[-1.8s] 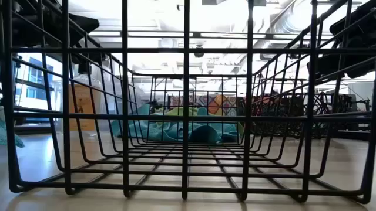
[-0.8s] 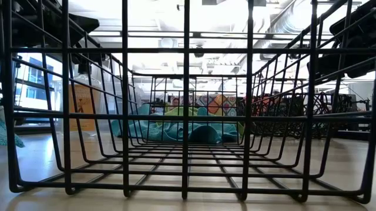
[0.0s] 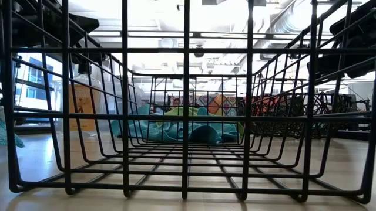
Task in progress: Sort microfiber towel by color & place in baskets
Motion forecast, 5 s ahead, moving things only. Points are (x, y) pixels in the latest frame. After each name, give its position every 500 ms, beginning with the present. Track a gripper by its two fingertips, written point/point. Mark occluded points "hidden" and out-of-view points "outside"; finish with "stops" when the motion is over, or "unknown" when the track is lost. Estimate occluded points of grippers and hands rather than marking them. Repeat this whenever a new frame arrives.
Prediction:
black rectangular wire basket: (189, 101) (189, 101) (189, 101) (189, 101) (189, 101) (189, 101) (189, 101) (189, 101) (188, 101) (161, 99) (128, 97)
left gripper: (99, 25)/(98, 21) (99, 25)/(98, 21) (99, 25)/(98, 21) (99, 25)/(98, 21) (99, 25)/(98, 21) (96, 16)/(96, 12) (90, 2)/(92, 0) (139, 31)/(145, 22) (167, 92)/(171, 88) (167, 92)/(171, 89) (162, 75)/(166, 72)

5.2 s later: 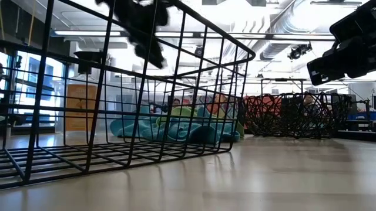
black rectangular wire basket: (115, 97) (115, 97) (116, 100) (121, 104) (130, 105) (139, 105) (144, 103) stops
left gripper: (160, 69)/(164, 64) (93, 40)/(97, 36) (74, 36)/(79, 32) (83, 50)/(89, 47) (121, 63)/(126, 61) (158, 77)/(163, 75) (135, 87)/(139, 86) (150, 57)/(154, 55) (173, 57)/(177, 55) (179, 84)/(183, 82) (180, 107)/(187, 105)

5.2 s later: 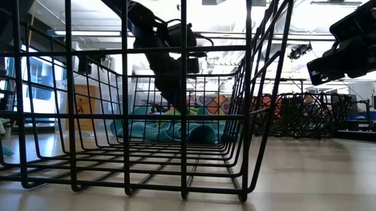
teal microfiber towel: (194, 129) (194, 129) (194, 110) (189, 63) (164, 34) (139, 44) (120, 68) (101, 91) (103, 104) (104, 113) (104, 116)
left gripper: (181, 117)/(188, 114) (176, 126)/(183, 124) (183, 90)/(187, 89) (180, 37)/(184, 35) (156, 11)/(159, 9) (131, 21)/(135, 19) (113, 45)/(117, 44) (95, 69)/(99, 68) (98, 81)/(102, 80) (99, 89)/(107, 87) (102, 85)/(117, 81)

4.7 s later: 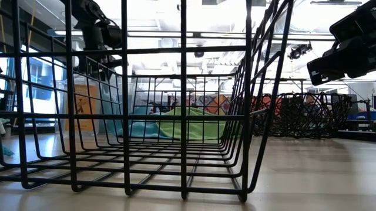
teal microfiber towel: (4, 151) (4, 151) (4, 151) (4, 151) (4, 151) (4, 151) (4, 151) (4, 151) (4, 143) (5, 135) (15, 106)
left gripper: (98, 89)/(110, 87) (105, 81)/(121, 77) (116, 55)/(137, 46) (127, 28)/(154, 16) outside outside outside outside outside outside outside

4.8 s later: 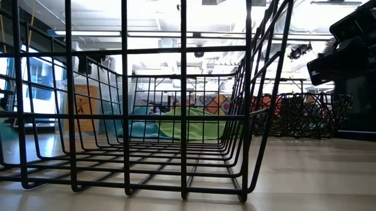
teal microfiber towel: (5, 131) (31, 69) (70, 32) (124, 37) (110, 85) (112, 94) (113, 102) (114, 109) (114, 110) stops
left gripper: outside outside outside outside (109, 50)/(113, 49) (109, 66)/(114, 64) (110, 81)/(114, 80) (109, 93)/(116, 92) (105, 94)/(121, 92) (107, 85)/(126, 81) (115, 61)/(137, 55)

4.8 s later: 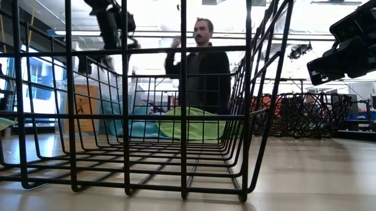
left gripper: (112, 72)/(130, 66) (121, 45)/(147, 40) (130, 19)/(164, 14) outside outside outside outside outside outside outside outside
right gripper: (313, 84)/(307, 64) (313, 84)/(307, 64) (313, 84)/(307, 64) (314, 72)/(308, 57) (315, 50)/(311, 44) (310, 34)/(306, 31) (300, 21)/(296, 17) outside outside outside outside

